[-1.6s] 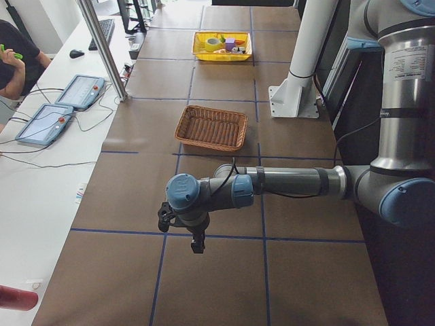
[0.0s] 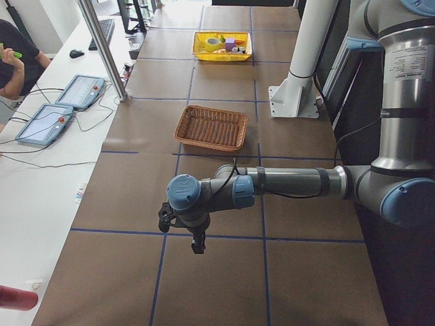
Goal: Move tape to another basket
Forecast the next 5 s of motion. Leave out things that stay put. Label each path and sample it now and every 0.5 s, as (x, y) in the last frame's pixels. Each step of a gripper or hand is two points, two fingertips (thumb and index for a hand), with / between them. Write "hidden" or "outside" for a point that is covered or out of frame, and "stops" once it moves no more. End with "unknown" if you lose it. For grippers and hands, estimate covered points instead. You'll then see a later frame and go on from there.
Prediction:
green handheld tool: (9, 52) (7, 54) (6, 55) (8, 53) (12, 50) (16, 47) (15, 48) (13, 52) (10, 55) (6, 55) (2, 54)
person's hand: (5, 52)/(10, 49) (3, 53)/(8, 50) (2, 54)/(6, 52) (4, 51)/(9, 48) (7, 47)/(13, 43) (10, 43)/(17, 38) (11, 45)/(17, 40) (9, 51)/(15, 47) (7, 56)/(12, 53) (4, 56)/(7, 53) (1, 56)/(2, 52)
robot's left gripper: (203, 247)/(206, 221) (203, 247)/(206, 221) (202, 245)/(205, 219) (202, 244)/(205, 218) (201, 241)/(204, 215) (200, 239)/(204, 213) stops
robot's right gripper: (219, 1)/outside (217, 0)/outside outside outside (214, 3)/outside (209, 14)/(210, 10) (211, 29)/(211, 24) (213, 40)/(213, 34) (213, 44)/(213, 38) (213, 47)/(213, 40) (213, 47)/(212, 43)

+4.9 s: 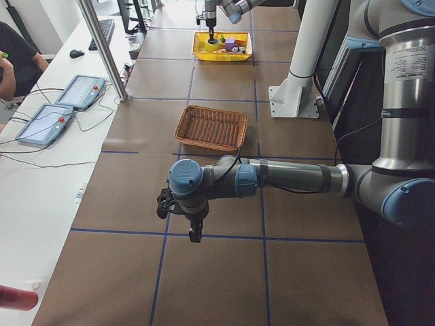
yellow tape roll: (213, 45) (208, 41) (204, 38) (201, 36) (207, 40) (214, 41) (221, 39) (230, 39) (240, 39) (247, 39) (249, 39)
robot's left gripper: (199, 236)/(203, 211) (199, 233)/(203, 208) (199, 219)/(203, 194) (195, 195)/(200, 171) (195, 160)/(198, 138) (197, 132)/(199, 111) (206, 108)/(204, 88) (217, 80)/(211, 61) (231, 64)/(223, 45) (236, 52)/(227, 35) (244, 46)/(234, 30)
robot's right gripper: (213, 47)/(212, 43) (211, 44)/(211, 43) (206, 37)/(206, 36) (202, 39)/(202, 39) (208, 45)/(208, 46) (214, 47)/(215, 48) (222, 45)/(223, 47) (235, 45)/(235, 47) (244, 47)/(245, 49) (248, 47)/(248, 50) (249, 48)/(250, 50)

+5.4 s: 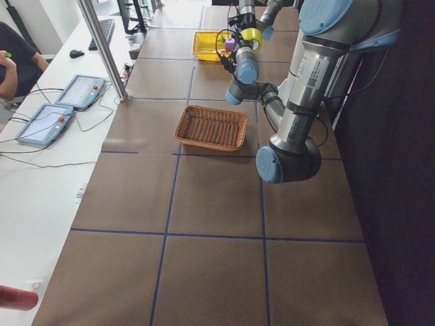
yellow tape roll: (250, 39) (250, 41) (250, 42) (249, 43) (245, 45) (241, 48) (237, 51) (228, 74) (221, 97) (219, 117) (217, 125)
robot's left gripper: (246, 43)/(236, 28) (249, 41)/(238, 26) (249, 41)/(239, 26) (246, 36)/(242, 29) (245, 34)/(243, 30) (245, 33)/(243, 30) (232, 45)/(230, 41) (225, 67)/(224, 63) (221, 92)/(221, 88) (221, 115)/(221, 112) (216, 127)/(216, 124)
robot's right gripper: (250, 48)/(251, 51) (252, 49)/(253, 52) (253, 49)/(253, 52) (252, 45)/(253, 54) (254, 38)/(255, 52) (253, 38)/(254, 51) (234, 35)/(235, 47) (210, 35)/(211, 39) (200, 37)/(201, 35) (201, 32)/(199, 26) (205, 19)/(202, 13)

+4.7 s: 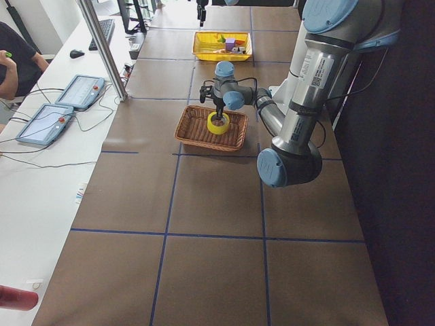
yellow tape roll: (218, 123) (216, 126) (215, 129) (213, 132) stops
robot's left gripper: (219, 120)/(219, 118) (214, 129)/(215, 124) (203, 131)/(208, 119) (185, 146)/(193, 132) (183, 192)/(190, 171) (191, 238)/(196, 213) (188, 243)/(193, 218) stops
robot's right gripper: (202, 28)/(200, 22) (206, 17)/(203, 11) (206, 11)/(202, 7) (207, 7)/(204, 2) (214, 7)/(212, 3) (218, 8)/(216, 4) stops

